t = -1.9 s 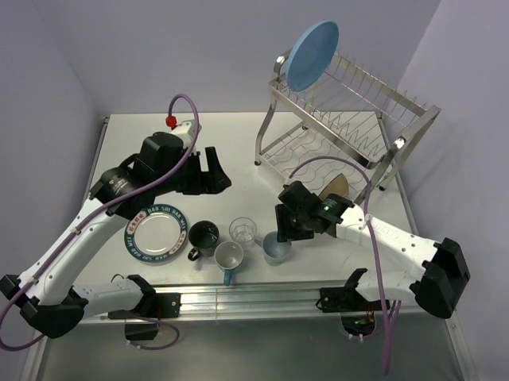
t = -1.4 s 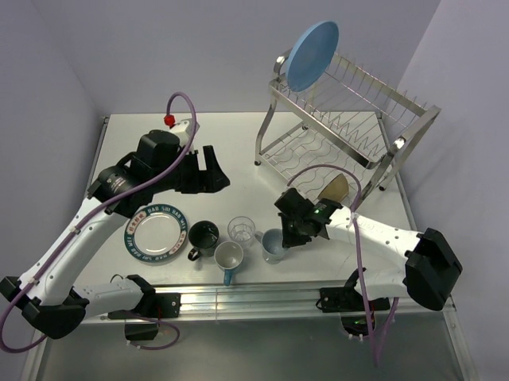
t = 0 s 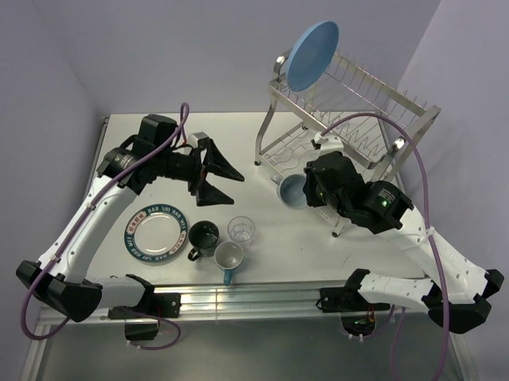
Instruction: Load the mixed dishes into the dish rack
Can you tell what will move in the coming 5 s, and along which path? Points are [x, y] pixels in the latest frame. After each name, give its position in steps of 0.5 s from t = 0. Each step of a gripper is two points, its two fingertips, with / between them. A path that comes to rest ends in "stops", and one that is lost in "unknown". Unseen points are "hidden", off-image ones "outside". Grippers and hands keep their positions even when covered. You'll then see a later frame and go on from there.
pale blue footed mug: [292, 190] [283, 189] [274, 188] [267, 194] [267, 192] [267, 189] [266, 190] [261, 180] [265, 176] [294, 175] [316, 163]
robot's left gripper: [233, 200]/[243, 179] [239, 195]/[247, 170] [243, 206]/[253, 182] [246, 200]/[254, 180] [250, 191]/[253, 183] [252, 186]/[253, 182] [250, 189]/[252, 186] [246, 181]/[247, 178] [249, 180]/[251, 179] [280, 176]/[282, 176] [306, 168]/[308, 167]
robot's right gripper: [305, 187]/[307, 187] [294, 182]/[297, 181] [289, 178]/[292, 177] [280, 185]/[283, 184] [281, 183]/[284, 181] [282, 181]/[285, 179] [268, 185]/[289, 174] [275, 186]/[301, 174] [329, 155]/[357, 149] [363, 147]/[390, 145] [375, 152]/[401, 151]

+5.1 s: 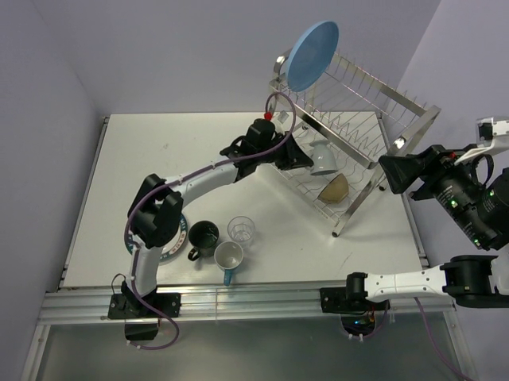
pale blue footed mug: [321, 158] [330, 156] [332, 158] [328, 156] [323, 153] [322, 148] [324, 142] stops
robot's left gripper: [310, 163]/[312, 163] [318, 160]/[320, 159] [323, 161]/[325, 160] [315, 161]/[317, 161] [312, 157]/[314, 157] [312, 150]/[314, 151] [315, 148]/[317, 149] [315, 144]/[316, 146] [306, 132]/[323, 147] [296, 144]/[312, 158] [287, 143]/[306, 157]
robot's right gripper: [377, 154]/[402, 153] [374, 155]/[400, 154] [372, 157]/[397, 156] [358, 165]/[383, 163] [347, 172]/[372, 168] [344, 177]/[369, 174] [348, 185]/[372, 181] [349, 190]/[372, 187] [352, 188]/[375, 184] [355, 187]/[377, 183] [359, 176]/[382, 173]

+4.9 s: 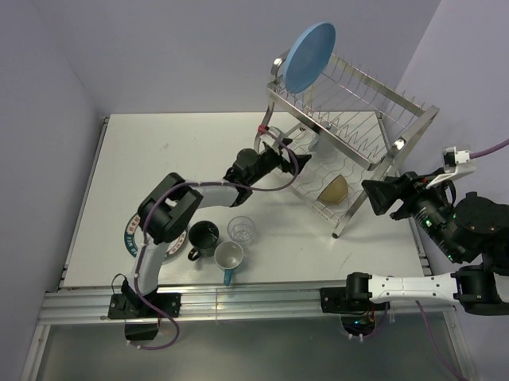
robot's left gripper: [292, 141]/[310, 155] [249, 156]/[272, 165] [222, 197]/[243, 198] [200, 214]/[222, 212] [175, 233]/[195, 226] [179, 244]/[198, 236] [179, 252]/[197, 245] [179, 246]/[197, 238] [169, 224]/[184, 213] [146, 231]/[157, 218] [139, 240]/[147, 228]
robot's right gripper: [360, 178]/[382, 175] [333, 174]/[358, 170] [310, 195]/[334, 188] [316, 197]/[339, 191] [308, 199]/[332, 193] [307, 200]/[330, 193] [311, 200]/[333, 193] [308, 203]/[330, 196] [237, 229]/[257, 213] [205, 225]/[220, 212] [204, 226]/[216, 215]

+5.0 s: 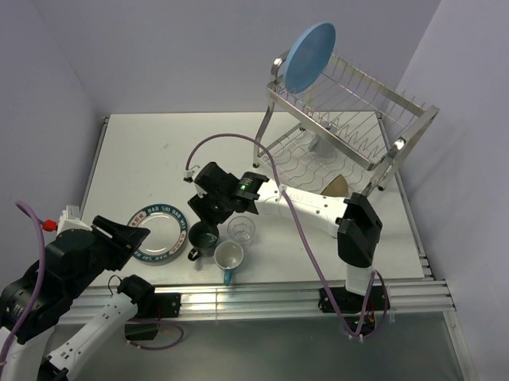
dark grey mug: [204, 239] [204, 239] [200, 230] [188, 201] [259, 161] [283, 182] [322, 180] [317, 175] [310, 170] [306, 166] [310, 167]
robot's left gripper: [139, 241]/[147, 228] [139, 241]/[147, 229] [140, 242]/[147, 229] [157, 230]/[165, 217] [220, 183]/[223, 168] [276, 194]/[274, 175] [280, 188]/[278, 169] [289, 189]/[288, 169] [297, 191]/[294, 171] [298, 190]/[295, 180] [301, 189]/[300, 186]
robot's right gripper: [205, 226]/[216, 215] [208, 234]/[216, 225] [213, 232]/[215, 230] [196, 190]/[199, 189] [273, 147]/[276, 145] [291, 169]/[294, 167] [332, 164]/[335, 163] [327, 159]/[331, 158] [319, 155]/[323, 154] stops

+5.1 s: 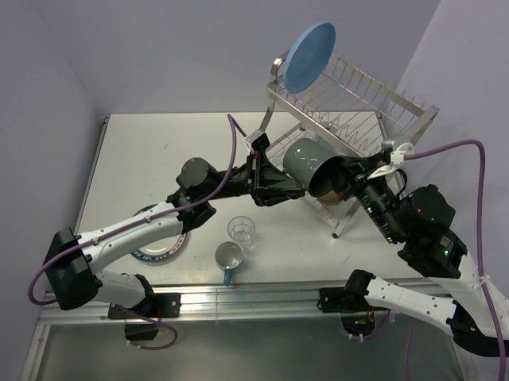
dark grey mug: [310, 167] [307, 167] [287, 179] [295, 179] [302, 171] [305, 166] [302, 157] [297, 153] [293, 146] stops
robot's left gripper: [302, 189]/[301, 186] [300, 192]/[300, 189] [283, 198]/[285, 197] [289, 197]/[291, 196] [295, 185]/[298, 185] [298, 183]/[301, 182] [294, 171]/[296, 171] [290, 169]/[292, 170] [282, 159]/[285, 161] [280, 154]/[290, 159] [273, 157]/[291, 164]
robot's right gripper: [320, 154]/[323, 152] [311, 165]/[342, 153] [366, 165]/[395, 157] [420, 173]/[446, 168] [426, 176]/[452, 172] [420, 176]/[447, 172] [402, 174]/[430, 170] [395, 175]/[423, 170] [390, 175]/[418, 170] [374, 174]/[403, 167] [370, 175]/[400, 168]

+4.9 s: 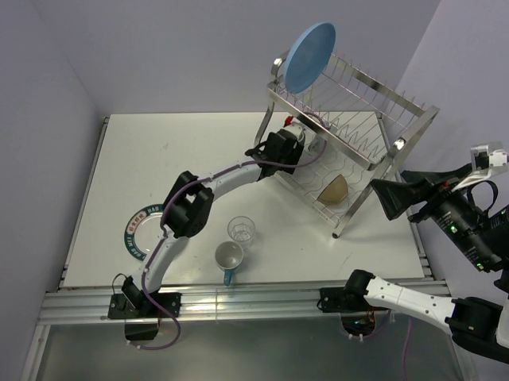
blue floral mug: [229, 259] [229, 259] [229, 259] [229, 259] [229, 259] [229, 259] [227, 260] [218, 266] [234, 236] [273, 173] [283, 160]
robot's left gripper: [274, 156]/[291, 163] [270, 164]/[289, 173] [237, 182]/[258, 190] [183, 181]/[207, 176] [180, 194]/[201, 184] [181, 199]/[199, 189] [172, 204]/[190, 193] [173, 204]/[192, 193] [186, 180]/[202, 171] [257, 177]/[265, 177] [286, 173]/[282, 176]
robot's right gripper: [370, 175]/[399, 168] [370, 178]/[399, 171] [351, 184]/[381, 176] [272, 209]/[299, 199] [238, 241]/[264, 235] [239, 251]/[262, 249] [233, 258]/[251, 257] [233, 268]/[235, 268] [234, 208]/[237, 207] [287, 155]/[289, 155] [288, 155]/[290, 155]

